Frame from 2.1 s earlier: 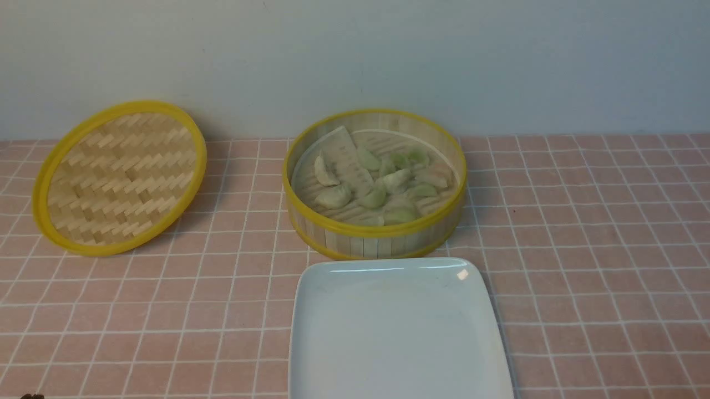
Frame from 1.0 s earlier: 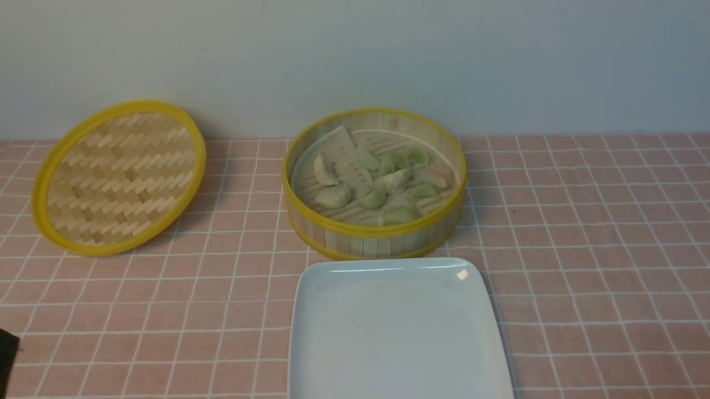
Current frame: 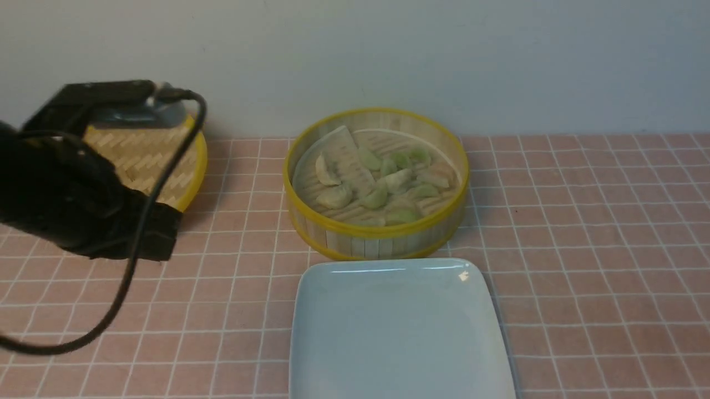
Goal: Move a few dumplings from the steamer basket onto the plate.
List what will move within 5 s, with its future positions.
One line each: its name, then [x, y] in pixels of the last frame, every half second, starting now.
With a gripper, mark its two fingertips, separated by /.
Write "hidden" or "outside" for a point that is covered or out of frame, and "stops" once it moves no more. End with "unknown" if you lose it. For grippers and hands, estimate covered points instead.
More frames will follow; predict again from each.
white dumpling: [334, 196] [334, 196] [334, 196] [334, 196] [333, 193] [352, 248] [384, 344] [399, 389] stops
pale green dumpling: [401, 214] [401, 214] [401, 214] [401, 214] [401, 214] [401, 214] [401, 214] [401, 214] [401, 214] [404, 214] [421, 163]
robot's left gripper: [169, 251]/[169, 251] [292, 177]/[292, 177] [319, 171]/[340, 185] [332, 198]/[342, 204] [328, 137]/[340, 142] [363, 300]/[376, 308] [364, 272]/[388, 289] [231, 218]/[231, 218] [161, 239]/[161, 239] stops
robot's right gripper: outside outside [705, 293]/[705, 293] [704, 293]/[704, 293] [700, 295]/[700, 295] [699, 289]/[699, 289] [643, 206]/[644, 206] [452, 160]/[461, 157] [373, 214]/[401, 202] [383, 226]/[407, 217] [386, 160]/[412, 151]

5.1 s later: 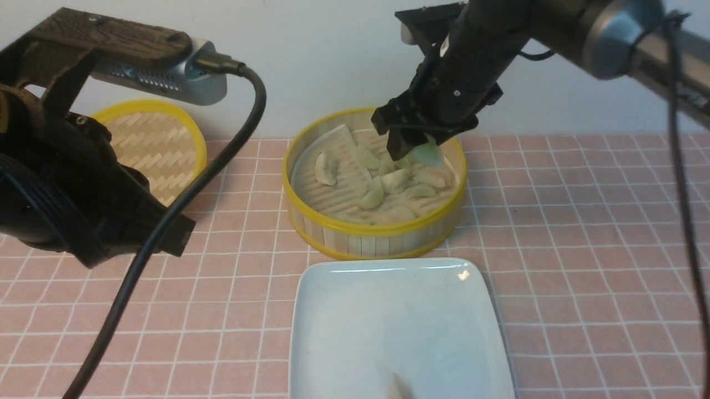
pale green dumpling: [425, 153] [427, 304] [415, 322] [407, 332] stops
robot's left gripper: [157, 238]/[157, 238] [157, 238]/[157, 238] [157, 241]/[157, 241] [170, 220]/[170, 220] [205, 182]/[205, 182] [115, 200]/[115, 200] outside outside outside outside outside
robot's right gripper: [390, 156]/[418, 148] [396, 309]/[423, 297] [395, 323]/[439, 304] [575, 181]/[575, 181] outside outside stops

